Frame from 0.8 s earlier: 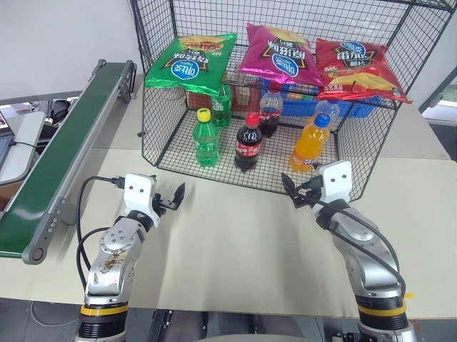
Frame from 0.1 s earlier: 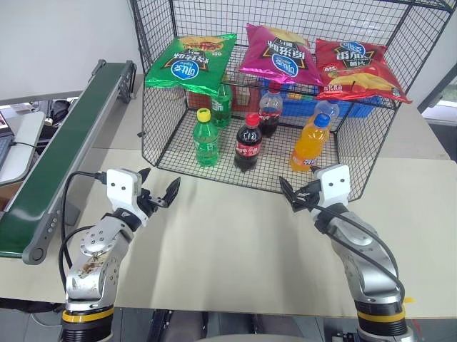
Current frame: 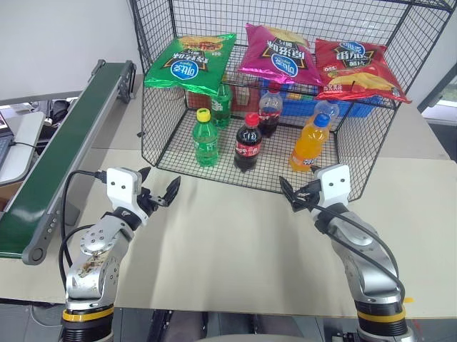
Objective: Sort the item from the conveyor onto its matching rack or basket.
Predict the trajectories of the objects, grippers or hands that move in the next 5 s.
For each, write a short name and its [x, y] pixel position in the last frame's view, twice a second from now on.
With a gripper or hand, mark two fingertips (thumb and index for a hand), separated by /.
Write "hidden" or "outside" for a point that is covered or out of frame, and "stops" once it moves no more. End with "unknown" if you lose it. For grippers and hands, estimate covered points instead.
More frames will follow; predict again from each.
pink chip bag: [279, 56] [279, 56] [256, 20] [144, 48] [100, 73] [91, 95] [77, 118] [63, 146] [51, 162] [85, 136] [147, 89]
left gripper: [151, 167]/[181, 176] [139, 170]/[169, 177] [133, 170]/[164, 178] [113, 178]/[146, 185] [98, 184]/[133, 189] [62, 174]/[95, 169] [30, 160]/[48, 152] [24, 165]/[31, 157] [25, 175]/[29, 168] [66, 145]/[68, 140] [133, 90]/[136, 83]
right gripper: [279, 176]/[311, 166] [276, 172]/[306, 161] [270, 173]/[301, 163] [264, 172]/[293, 160] [258, 172]/[286, 158] [234, 161]/[257, 136] [211, 151]/[229, 117] [203, 146]/[220, 109] [199, 141]/[217, 103] [213, 126]/[235, 89] [236, 104]/[266, 69]
human hand: outside [77, 16]/[100, 4] [218, 2]/[230, 0] [128, 47]/[128, 41] [79, 82]/[79, 82] outside outside outside outside outside outside

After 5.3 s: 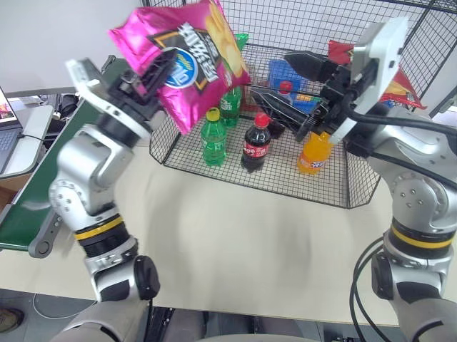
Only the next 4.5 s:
pink chip bag: [184, 61] [232, 57] [250, 57] [257, 57] [263, 58] [263, 58] [259, 58] [260, 56] [258, 58] [263, 58]
left gripper: [174, 57]/[176, 50] [221, 50]/[224, 43] [232, 58]/[234, 51] [232, 68]/[234, 40] [230, 73]/[228, 30] [204, 85]/[204, 45] [177, 81]/[195, 74] [176, 78]/[206, 115] [181, 71]/[212, 108] [194, 85]/[220, 120]
right gripper: [251, 90]/[284, 56] [268, 85]/[307, 56] [271, 77]/[313, 49] [266, 80]/[306, 53] [262, 83]/[300, 57] [253, 91]/[287, 60] [251, 93]/[294, 61] [253, 80]/[314, 64] [257, 88]/[332, 51] [273, 90]/[339, 47]

